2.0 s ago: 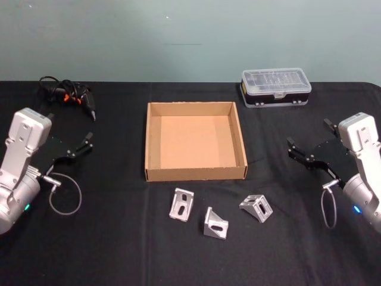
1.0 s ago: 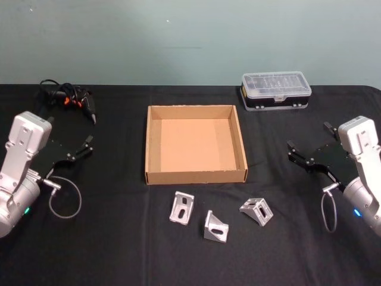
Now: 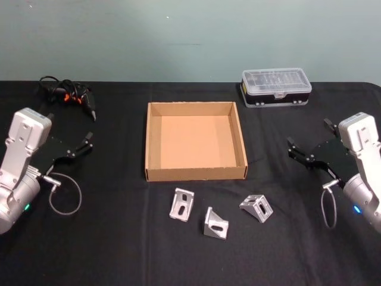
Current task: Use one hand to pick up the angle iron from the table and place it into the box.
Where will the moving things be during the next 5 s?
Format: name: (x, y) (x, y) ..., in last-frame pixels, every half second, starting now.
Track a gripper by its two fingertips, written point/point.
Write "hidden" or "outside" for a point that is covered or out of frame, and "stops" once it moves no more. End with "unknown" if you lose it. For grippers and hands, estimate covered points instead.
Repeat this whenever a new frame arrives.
silver angle bracket: (257, 209) (257, 209) (257, 209) (257, 209) (257, 209) (257, 209) (257, 208) (258, 207) (259, 204) (257, 175) (236, 130)
robot's right gripper: (291, 141)/(325, 123) (281, 153)/(316, 133) (263, 201)/(295, 178) (256, 216)/(286, 195) (247, 217)/(276, 196) (241, 213)/(269, 191) (239, 211)/(267, 189) (243, 207)/(263, 192) (247, 205)/(260, 195) (243, 172)/(257, 161) (221, 126)/(235, 115)

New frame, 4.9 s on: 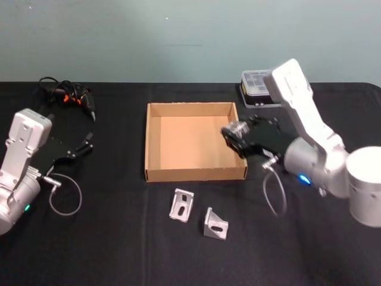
silver angle bracket: (239, 131) (225, 127) (220, 128) (216, 129) (213, 131) (213, 134) (213, 138) stops
robot's right gripper: (225, 131)/(240, 120) (212, 124)/(225, 115) (203, 124)/(215, 116) (201, 128)/(214, 120) (201, 132)/(213, 124) (199, 132)/(215, 123) (195, 136)/(221, 119) (194, 136)/(221, 117) (208, 171)/(232, 144) (222, 228)/(239, 191) (216, 257)/(230, 219)

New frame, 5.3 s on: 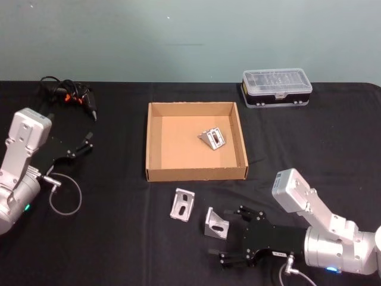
silver angle bracket: (215, 225) (215, 225) (215, 225) (215, 225) (216, 216) (217, 180) (204, 135) (194, 128) (194, 134) (196, 140) (199, 146)
robot's right gripper: (213, 254)/(227, 216) (202, 243)/(217, 208) (196, 240)/(212, 206) (197, 236)/(209, 210) (200, 231)/(207, 214) (203, 183)/(213, 168) (187, 139)/(198, 128) (181, 134)/(192, 125) (183, 140)/(194, 132) (182, 144)/(193, 135) (178, 147)/(197, 131)

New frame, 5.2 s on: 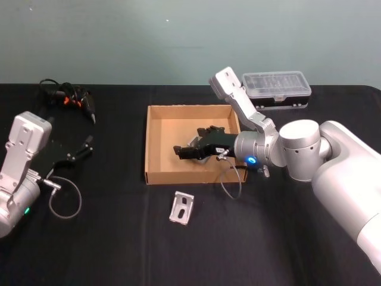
silver angle bracket: (182, 206) (182, 206) (182, 206) (182, 206) (182, 206) (182, 206) (181, 208) (180, 210) (178, 203) (174, 176) (171, 149)
robot's right gripper: (177, 148)/(199, 130) (177, 146)/(199, 128) (180, 150)/(203, 127) (185, 199)/(203, 169) (179, 216)/(197, 186) (174, 214)/(193, 186) (174, 213)/(192, 186) (178, 207)/(188, 192) (184, 201)/(186, 198) (181, 194)/(183, 192) (178, 140)/(180, 137)

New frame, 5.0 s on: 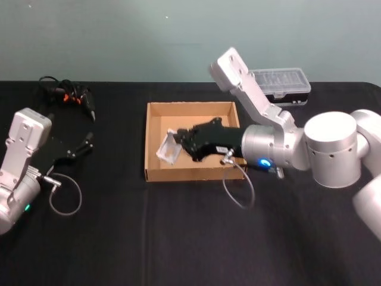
silver angle bracket: (170, 147) (171, 139) (172, 131) (172, 133) (174, 135) stops
robot's right gripper: (177, 136)/(180, 133) (179, 116)/(182, 114) (177, 120)/(180, 118) (176, 124)/(178, 122) (173, 125)/(179, 120) (167, 131)/(184, 115) (168, 134)/(192, 113) (190, 127)/(217, 104) (229, 141)/(261, 121) (242, 150)/(276, 132) (241, 149)/(275, 131)

